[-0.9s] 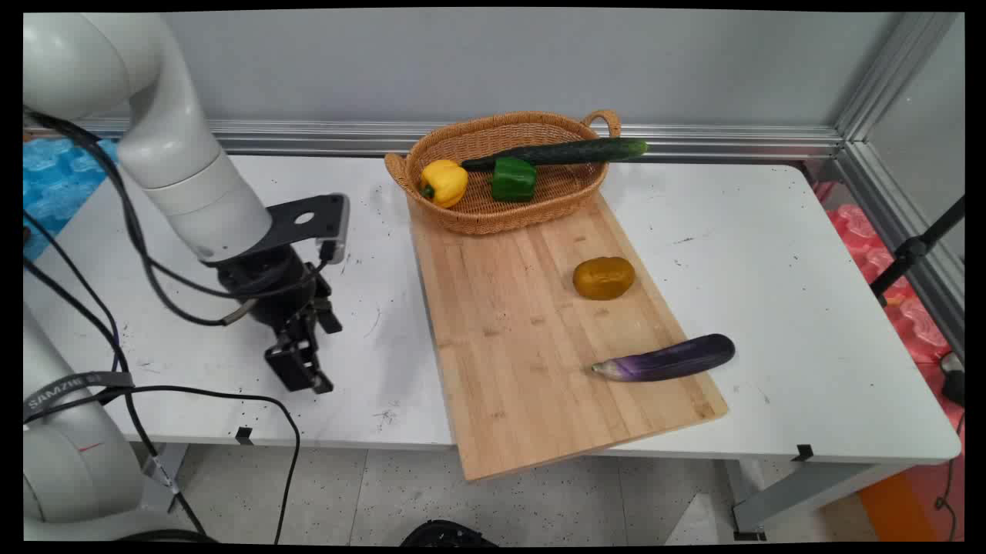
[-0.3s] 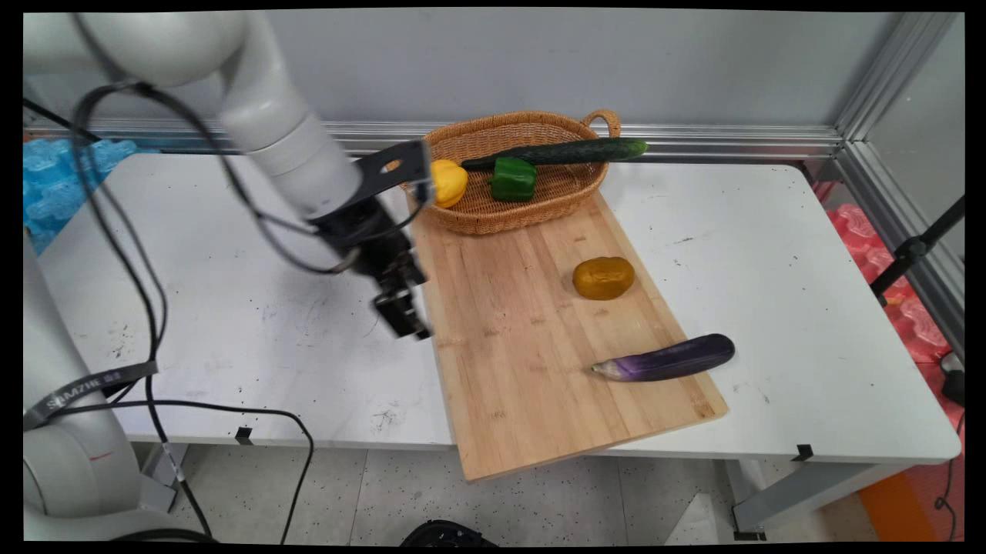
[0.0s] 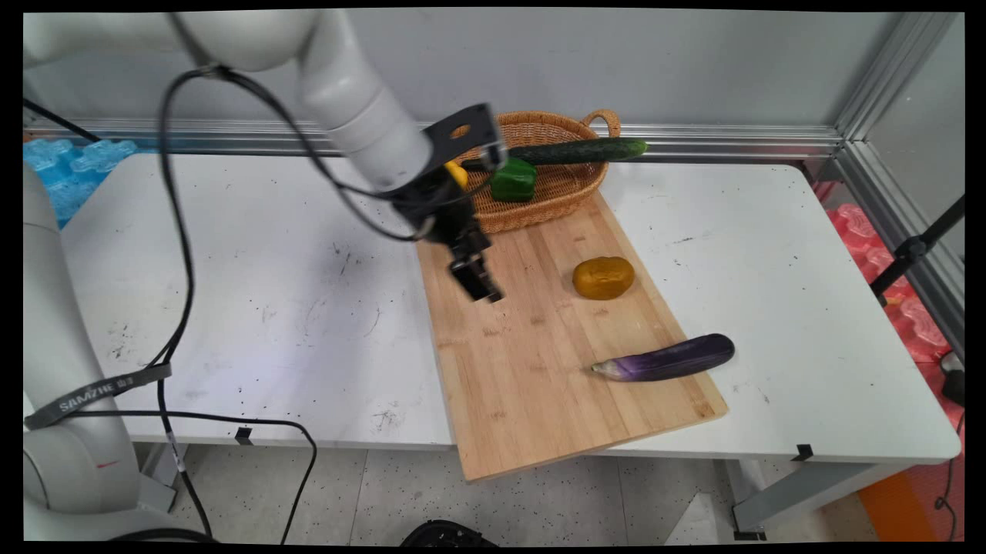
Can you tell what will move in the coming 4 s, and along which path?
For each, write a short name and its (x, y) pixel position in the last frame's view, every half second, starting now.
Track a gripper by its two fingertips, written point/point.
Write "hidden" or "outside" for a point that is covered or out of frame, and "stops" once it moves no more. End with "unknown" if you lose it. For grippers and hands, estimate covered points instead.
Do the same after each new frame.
yellow-brown potato: (602, 277) (602, 277) (602, 277) (602, 277) (602, 277) (602, 265) (599, 224) (565, 183) (542, 155)
robot gripper: (495, 297)/(484, 246) (566, 277)/(552, 227) (612, 275)/(593, 228) (619, 291)/(602, 245) (609, 296)/(598, 262) (605, 284)/(596, 255) (602, 243)/(592, 213) (567, 202)/(560, 173) (544, 172)/(538, 145)

